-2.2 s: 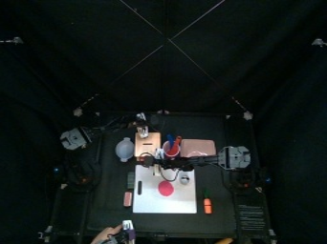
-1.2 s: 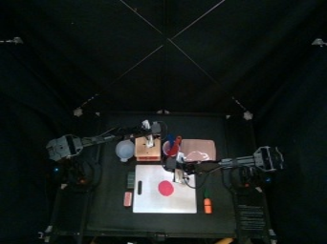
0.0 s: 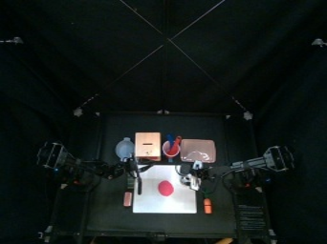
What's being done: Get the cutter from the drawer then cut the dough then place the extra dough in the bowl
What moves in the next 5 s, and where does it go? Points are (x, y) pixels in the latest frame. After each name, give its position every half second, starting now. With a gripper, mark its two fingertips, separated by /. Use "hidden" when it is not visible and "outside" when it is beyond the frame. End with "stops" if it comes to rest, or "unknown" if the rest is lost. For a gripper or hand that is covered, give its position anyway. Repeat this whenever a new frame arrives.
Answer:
round metal cookie cutter: (184, 179) (184, 179) (181, 180) (171, 184) (166, 187) stops
left gripper: (154, 163)/(153, 165) (152, 161)/(152, 163) (151, 160)/(151, 162) (150, 160)/(150, 162) (147, 161)/(147, 162) (147, 161)/(147, 162) (148, 161)/(148, 163) (149, 162)/(149, 164) (153, 166)/(154, 170) (159, 175)/(159, 182) (161, 179)/(161, 186)
right gripper: (183, 173)/(181, 182) (184, 177)/(183, 181) (181, 178)/(181, 181) (170, 182)/(171, 186) (166, 185)/(167, 189) (166, 185)/(167, 189) (166, 185)/(167, 189) (166, 185)/(167, 189) (166, 181)/(168, 190) (171, 177)/(173, 188) (172, 173)/(173, 183)

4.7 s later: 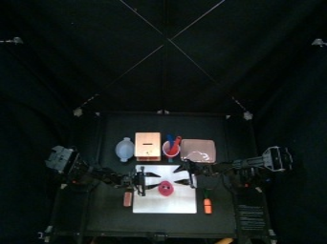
left gripper: (161, 177)/(160, 184) (161, 180)/(161, 188) (160, 182)/(160, 190) (161, 184)/(161, 192) (162, 184)/(162, 192) (163, 184)/(163, 191) stops
right gripper: (173, 172)/(174, 182) (171, 174)/(172, 184) (171, 179)/(172, 189) (170, 181)/(170, 192) (169, 183)/(168, 194) (169, 184)/(168, 194) (168, 184)/(168, 194) (168, 185)/(168, 193) (168, 186)/(168, 190) stops

